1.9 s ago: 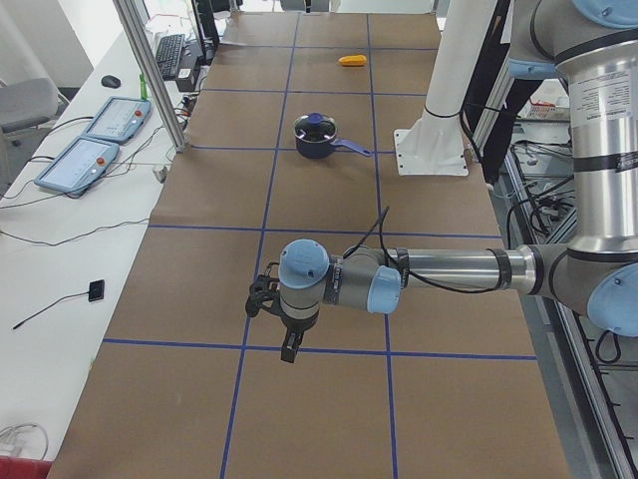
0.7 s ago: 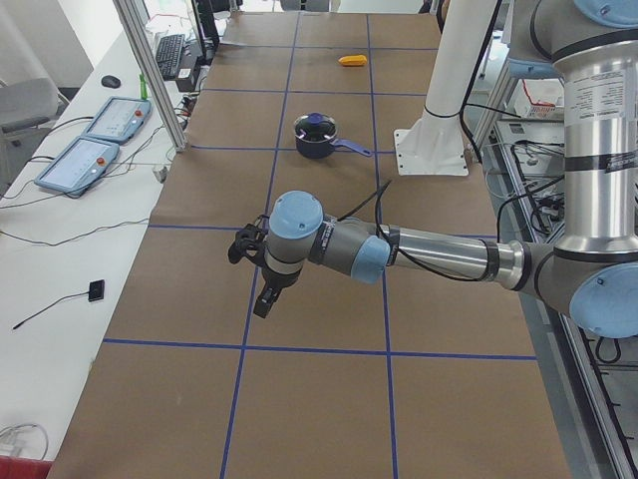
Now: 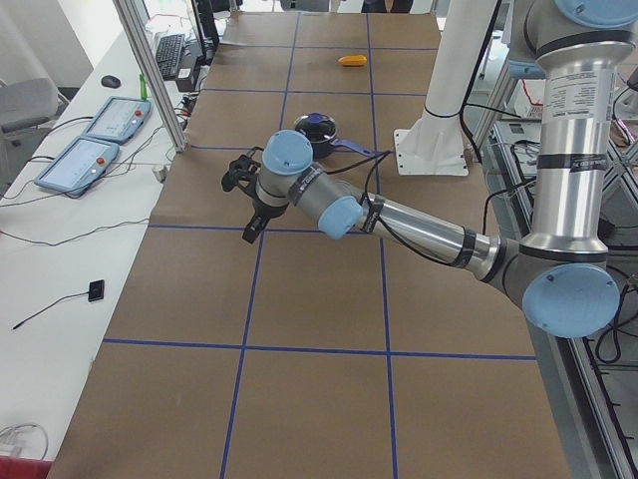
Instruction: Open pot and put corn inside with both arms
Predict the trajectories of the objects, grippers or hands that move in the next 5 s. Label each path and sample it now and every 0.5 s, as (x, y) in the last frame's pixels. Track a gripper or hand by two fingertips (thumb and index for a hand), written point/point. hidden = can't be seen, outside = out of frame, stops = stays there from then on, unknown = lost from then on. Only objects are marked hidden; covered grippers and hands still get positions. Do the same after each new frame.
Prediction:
glass lid with blue knob: (315, 126) (315, 126) (315, 126) (315, 126) (315, 126) (315, 126) (311, 125) (308, 125) (307, 167) (306, 219) (306, 270)
left gripper: (246, 242)/(251, 238) (270, 199)/(273, 194) (293, 155)/(295, 150) (311, 122)/(312, 117) (312, 122)/(313, 118) (313, 123)/(314, 119) (309, 121)/(310, 117) (305, 120)/(306, 116) (301, 164)/(303, 159) (297, 218)/(300, 212) (294, 271)/(298, 265)
hand on the left: outside outside outside outside outside (70, 19)/(70, 24) (86, 43)/(85, 52) (101, 68)/(100, 80) (106, 73)/(108, 83) (110, 74)/(115, 82) (113, 75)/(121, 80)

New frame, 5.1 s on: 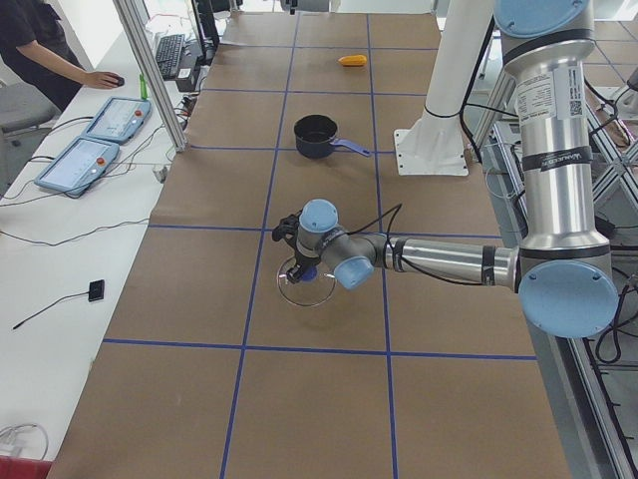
glass lid with blue knob: (306, 280) (307, 293) stops
yellow corn cob: (352, 61) (352, 61) (352, 61) (352, 61) (352, 61) (352, 61) (352, 61) (352, 61) (346, 61) (326, 62) (309, 67)
left gripper: (293, 282)/(297, 275) (294, 294)/(298, 286) (285, 297)/(289, 290) (270, 303)/(274, 296) (255, 329)/(261, 324) (254, 330)/(260, 325) (255, 328)/(261, 323) (255, 327)/(261, 322) (258, 331)/(264, 325) (273, 346)/(277, 340) (285, 357)/(289, 351)
right gripper: (292, 15)/(293, 13) (292, 15)/(293, 13) (292, 15)/(293, 13) (295, 19)/(296, 17) (307, 31)/(307, 28) (328, 44)/(330, 41) (342, 54)/(344, 51) (347, 60)/(349, 57) (345, 65)/(347, 61) (323, 67)/(325, 64) (306, 74)/(308, 70)
hand on the left: (114, 75)/(123, 80) (113, 74)/(122, 79) (134, 57)/(143, 62) (161, 37)/(172, 41) (169, 38)/(180, 43) (169, 37)/(180, 42) (152, 43)/(162, 48) (118, 57)/(125, 62) (94, 67)/(98, 74) (94, 69)/(97, 77) (99, 72)/(101, 81)

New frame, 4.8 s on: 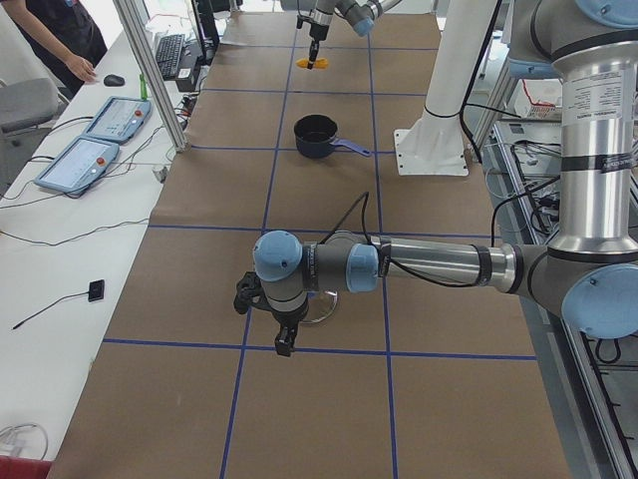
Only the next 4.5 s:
yellow corn cob: (312, 63) (303, 76) (309, 111) (313, 132) (314, 139) stops
right gripper: (309, 69)/(311, 65) (299, 82)/(301, 78) (299, 106)/(302, 102) (290, 103)/(293, 99) (272, 75)/(274, 71) (282, 50)/(284, 46) (297, 25)/(298, 23) (307, 10)/(308, 8) (311, 11)/(312, 9) (315, 12)/(316, 10)
hand on the left: (95, 71)/(96, 80) (108, 75)/(112, 83) (113, 75)/(119, 81) (114, 75)/(122, 80) (113, 76)/(122, 81) (101, 78)/(109, 83) (87, 80)/(94, 85) (75, 78)/(80, 84) (65, 69)/(69, 77) (56, 61)/(57, 71)

